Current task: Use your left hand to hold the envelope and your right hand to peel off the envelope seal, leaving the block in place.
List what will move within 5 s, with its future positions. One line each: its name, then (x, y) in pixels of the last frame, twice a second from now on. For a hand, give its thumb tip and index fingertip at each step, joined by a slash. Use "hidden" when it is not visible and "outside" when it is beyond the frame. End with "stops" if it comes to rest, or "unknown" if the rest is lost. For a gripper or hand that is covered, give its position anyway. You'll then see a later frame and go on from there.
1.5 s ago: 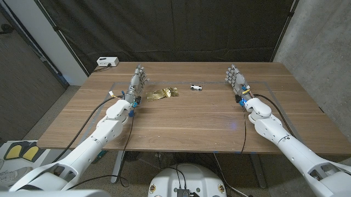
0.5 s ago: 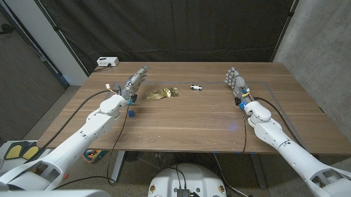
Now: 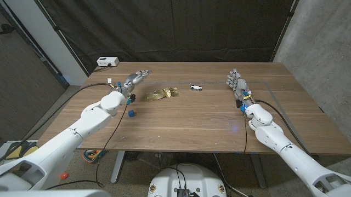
left hand: (148, 71)/(152, 71) (147, 76)/(145, 74) (146, 82)/(138, 77) (146, 89)/(139, 83) (146, 91)/(139, 86) (147, 92)/(141, 87) (147, 92)/(142, 88) (147, 93)/(142, 89) (147, 94)/(142, 91) (148, 95)/(143, 92) (147, 96)/(144, 93)

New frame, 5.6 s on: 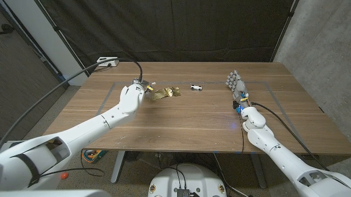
gold foil envelope: (165, 93) (165, 92) (161, 89) (156, 83) (153, 75) (150, 67) (157, 61) (165, 55) (175, 54) (184, 57) (191, 59)
left hand: (148, 96)/(146, 94) (150, 95)/(148, 92) (149, 93)/(147, 90) (148, 89)/(146, 86) (148, 85)/(146, 81) (147, 79)/(144, 75) (152, 72)/(151, 68) (159, 65)/(160, 61) (167, 65)/(169, 59) (174, 64)/(177, 59) (180, 64)/(184, 59)
right hand: (235, 70)/(231, 72) (235, 69)/(231, 72) (235, 69)/(231, 71) (235, 68)/(230, 71) (234, 68)/(229, 71) (232, 67)/(228, 70) (221, 69)/(223, 66) (211, 70)/(218, 62) (207, 67)/(216, 55) (205, 65)/(214, 50) (200, 65)/(209, 49)

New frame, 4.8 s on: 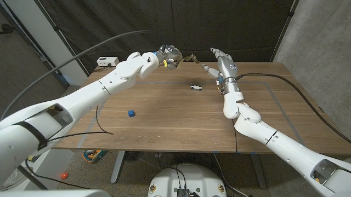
gold foil envelope: (189, 59) (194, 59) (199, 60) (200, 61) (201, 62) (206, 82) (209, 96) stops
left hand: (178, 64)/(182, 59) (183, 64)/(186, 59) (188, 66)/(192, 60) (190, 66)/(194, 61) (190, 65)/(196, 59) (193, 63)/(195, 56) (191, 60)/(190, 53) (186, 59)/(184, 53) (177, 64)/(176, 60) (171, 67)/(168, 65) (171, 68)/(170, 66)
right hand: (202, 65)/(211, 49) (197, 67)/(205, 50) (194, 67)/(200, 50) (195, 64)/(197, 56) (196, 61)/(197, 57) (199, 58)/(200, 56) (202, 56)/(204, 55) (205, 57)/(207, 54) (208, 64)/(213, 59) (213, 70)/(221, 67) (217, 78)/(225, 76)

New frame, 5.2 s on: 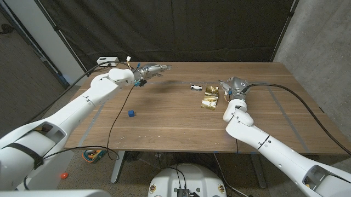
gold foil envelope: (210, 97) (210, 97) (210, 97) (210, 97) (210, 97) (206, 97) (201, 99) (198, 99) (195, 99) (200, 89) (202, 79)
right hand: (219, 80)/(227, 80) (220, 86)/(229, 89) (219, 87)/(225, 93) (217, 89)/(221, 97) (216, 91)/(218, 98) (212, 93)/(214, 97) (208, 97)/(211, 95) (203, 97)/(206, 95) (200, 97)/(203, 94) (203, 88)/(206, 85) (204, 80)/(206, 78)

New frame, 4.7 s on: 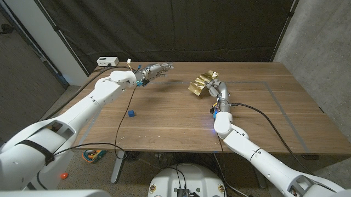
gold foil envelope: (203, 83) (201, 76) (199, 69) (196, 67) (194, 67) (193, 65) (193, 64) (190, 64) (189, 67) (190, 68) (193, 68)
left hand: (173, 67)/(173, 63) (179, 63)/(177, 60) (184, 60)/(181, 56) (189, 60)/(189, 57) (191, 62)/(194, 59) (192, 62)/(194, 58) (192, 61)/(195, 57) (190, 61)/(191, 56) (189, 64)/(191, 59) (191, 65)/(195, 59) (194, 65)/(198, 59)
right hand: (206, 83)/(208, 80) (203, 79)/(205, 76) (201, 74)/(202, 71) (198, 74)/(200, 70) (196, 75)/(198, 71) (195, 73)/(197, 70) (192, 71)/(197, 67) (203, 65)/(207, 61) (206, 65)/(208, 60) (199, 71)/(201, 62) (197, 72)/(200, 64)

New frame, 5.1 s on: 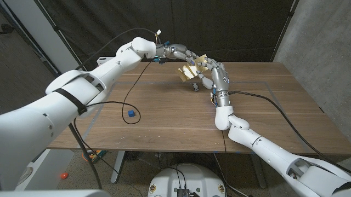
left hand: (194, 65)/(199, 59) (195, 65)/(200, 60) (196, 65)/(201, 60) (196, 65)/(201, 59) (196, 63)/(201, 58) (196, 61)/(201, 55) (195, 57)/(200, 52) (196, 59)/(201, 54) (199, 61)/(205, 56) (202, 62)/(208, 57) (202, 62)/(208, 57)
right hand: (197, 72)/(200, 64) (197, 70)/(198, 63) (197, 69)/(197, 62) (197, 69)/(196, 64) (198, 68)/(199, 66) (200, 66)/(202, 65) (206, 71)/(209, 62) (204, 70)/(204, 65) (202, 68)/(202, 63) (200, 65)/(201, 62) (203, 66)/(202, 63)

